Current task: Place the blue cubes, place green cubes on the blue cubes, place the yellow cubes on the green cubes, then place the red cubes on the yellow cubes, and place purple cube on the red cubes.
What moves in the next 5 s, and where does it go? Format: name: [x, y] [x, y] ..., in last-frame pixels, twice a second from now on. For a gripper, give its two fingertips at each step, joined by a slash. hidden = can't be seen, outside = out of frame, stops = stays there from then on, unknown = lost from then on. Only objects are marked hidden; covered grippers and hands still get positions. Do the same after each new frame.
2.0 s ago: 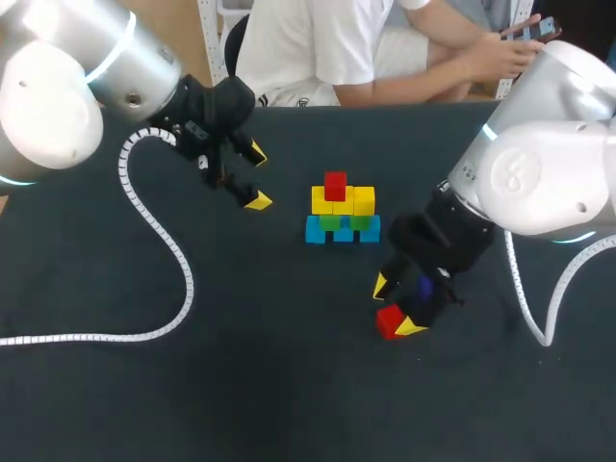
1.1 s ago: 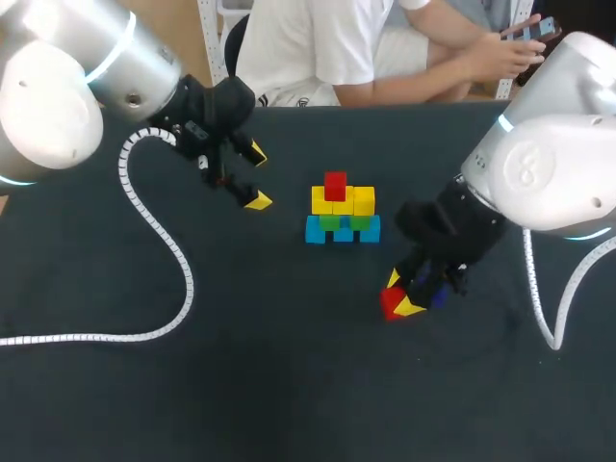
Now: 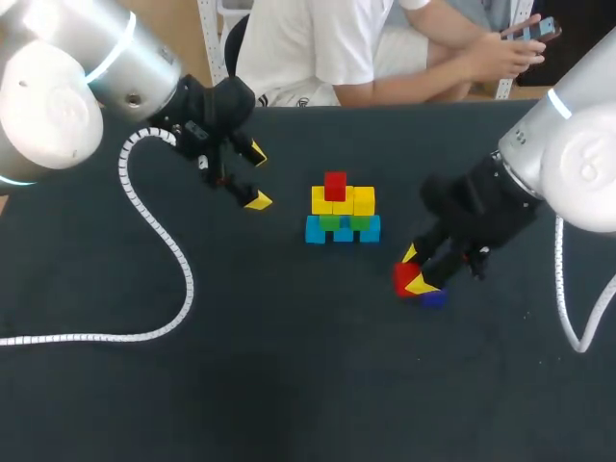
red cube: [406, 280] [398, 245] [391, 211] [393, 211] [394, 208] [380, 201] [374, 196] [373, 195] [362, 192] stops
robot's right gripper: [411, 288]/[407, 271] [398, 242]/[394, 225] [395, 219]/[392, 202] [397, 220]/[395, 203] [397, 219]/[395, 202] [381, 210]/[378, 193] [377, 205]/[375, 190] [375, 204]/[374, 189] [364, 200]/[363, 186] [366, 196]/[365, 182] [364, 195]/[363, 181]

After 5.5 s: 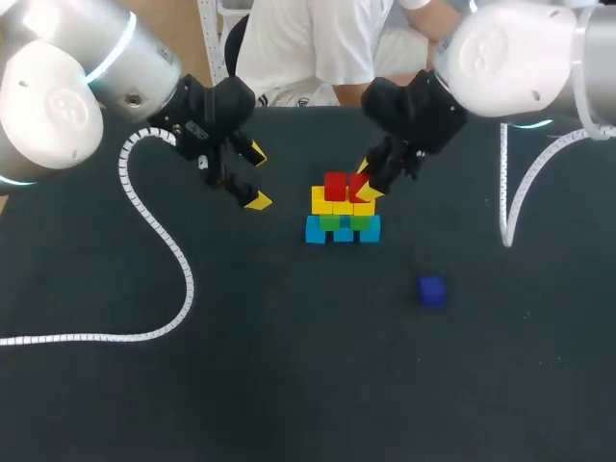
robot's right gripper: [362, 196]/[361, 183] [361, 195]/[360, 182] [361, 195]/[359, 182] [359, 196]/[357, 183] [363, 202]/[361, 167] [403, 206]/[393, 164] [442, 259]/[428, 214] [465, 300]/[449, 254] [450, 317]/[436, 270] [440, 313]/[425, 267] [438, 307]/[426, 270]

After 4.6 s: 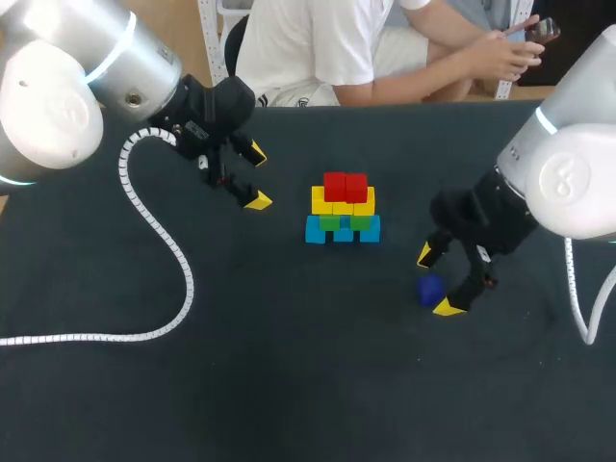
purple cube: [431, 292] [431, 291] [432, 280] [419, 247] [406, 214] [392, 190] [374, 179] [357, 191] [356, 189] [353, 184] [350, 180]
robot's right gripper: [439, 311]/[424, 266] [437, 304]/[427, 273] [433, 290]/[429, 274] [434, 244]/[430, 228] [400, 206]/[395, 189] [400, 205]/[395, 187] [378, 189]/[373, 172] [360, 200]/[357, 184] [359, 198]/[357, 183] [355, 192]/[354, 177] [352, 189]/[351, 174]

